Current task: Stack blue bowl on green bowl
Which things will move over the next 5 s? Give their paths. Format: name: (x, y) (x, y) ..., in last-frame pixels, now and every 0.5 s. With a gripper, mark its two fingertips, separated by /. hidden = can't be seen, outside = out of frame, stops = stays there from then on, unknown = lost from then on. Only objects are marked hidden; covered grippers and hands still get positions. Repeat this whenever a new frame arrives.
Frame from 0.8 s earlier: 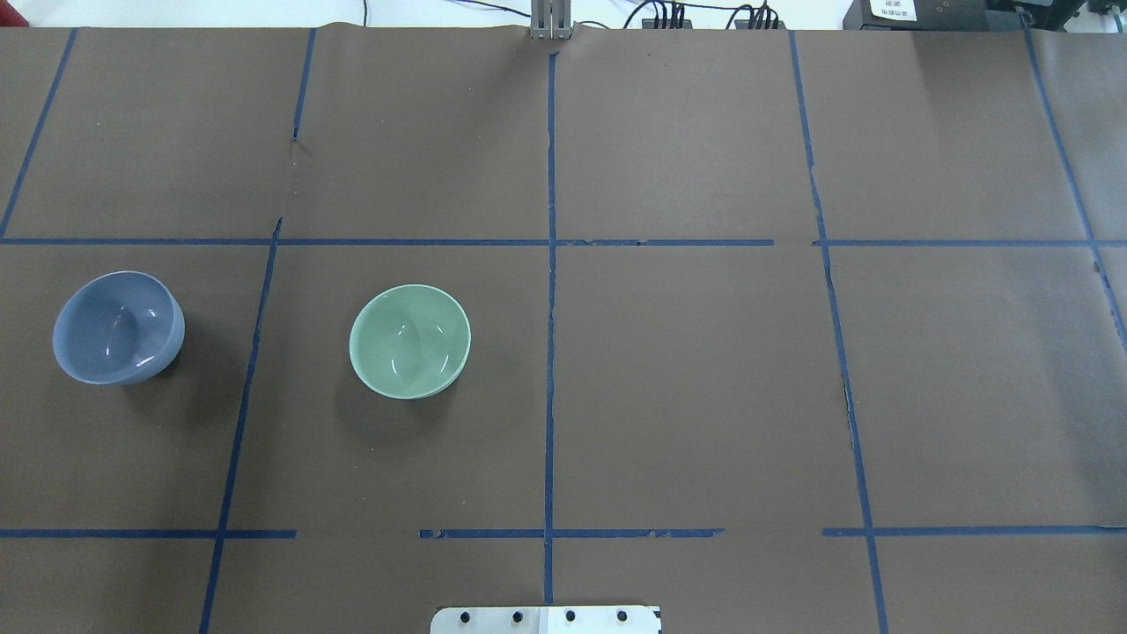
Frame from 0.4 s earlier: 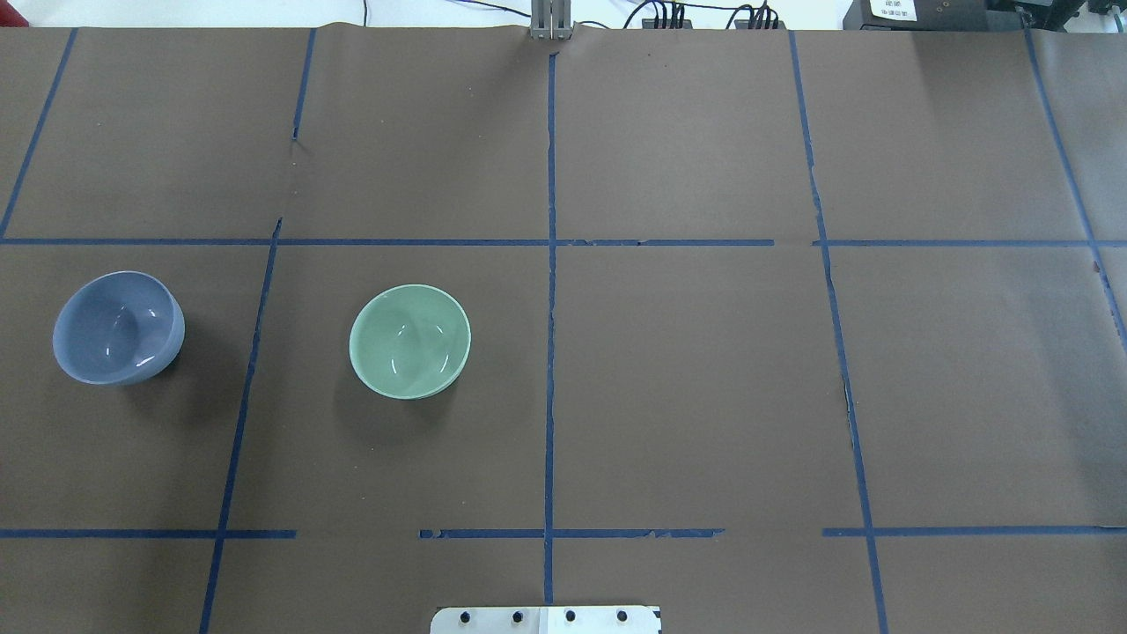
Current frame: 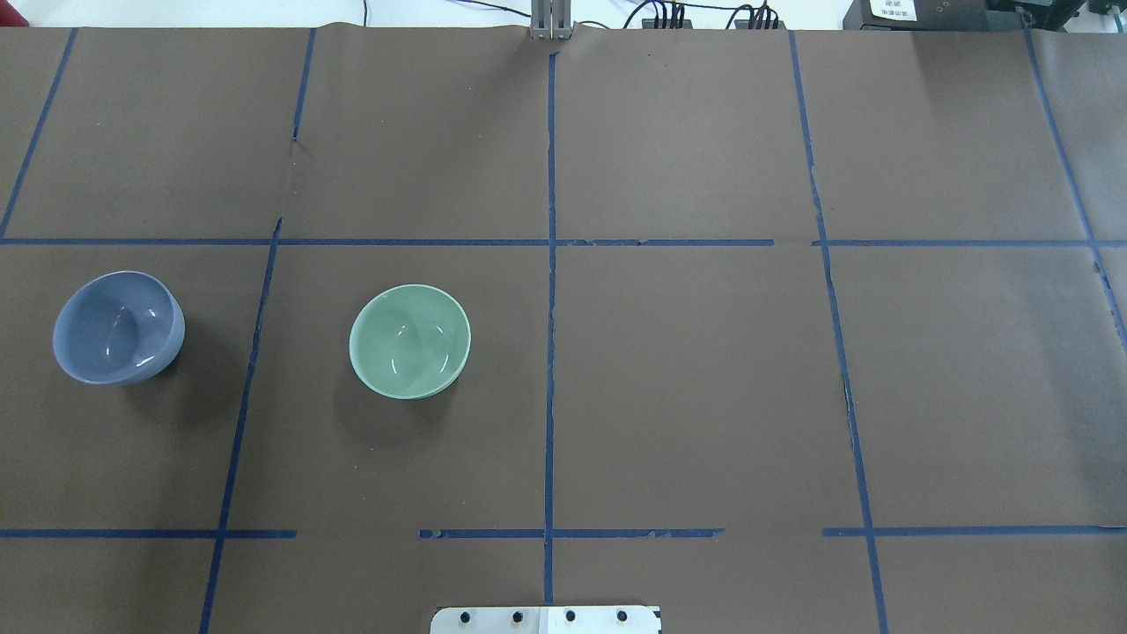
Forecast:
blue bowl: (118, 328) (118, 328) (118, 328) (118, 328) (152, 308) (190, 287) (252, 290) (327, 304) (396, 324) (402, 335) (405, 338)
robot's left gripper: outside outside outside/(44, 319) (30, 330)/(72, 328) (61, 340)/(64, 340) (101, 312)/(104, 311) (243, 296)/(246, 295) (319, 329)/(322, 327) (336, 351)/(338, 350) (346, 365)/(349, 364) (332, 369)/(363, 356)

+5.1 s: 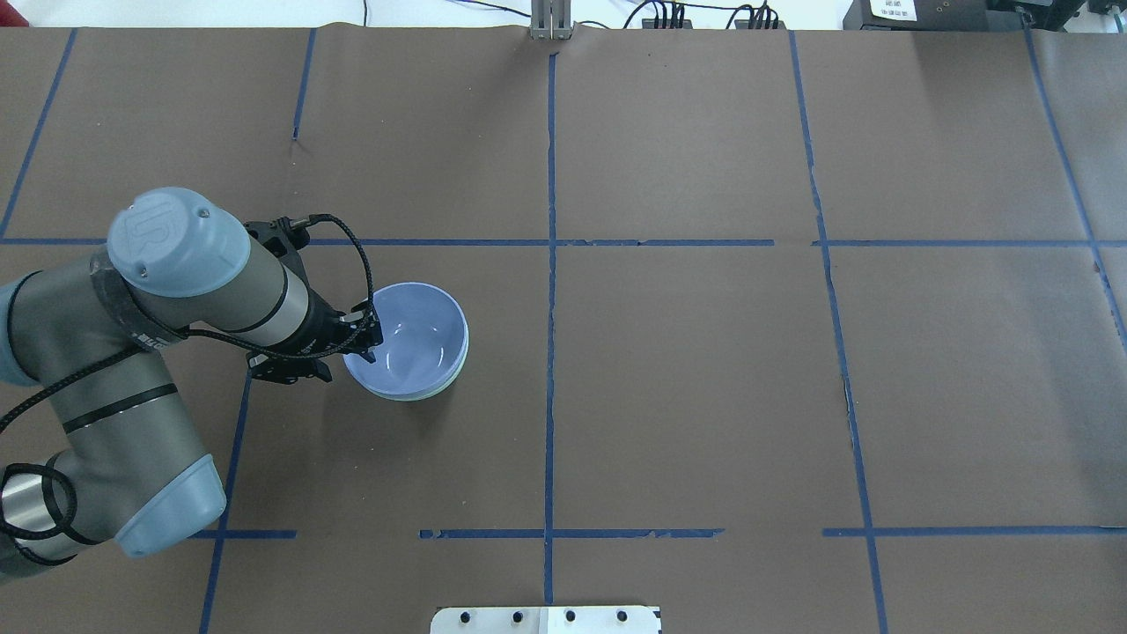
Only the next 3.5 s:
robot's left gripper: (329, 368)/(364, 353) (231, 305)/(304, 285) outside/(48, 259) outside outside outside stops

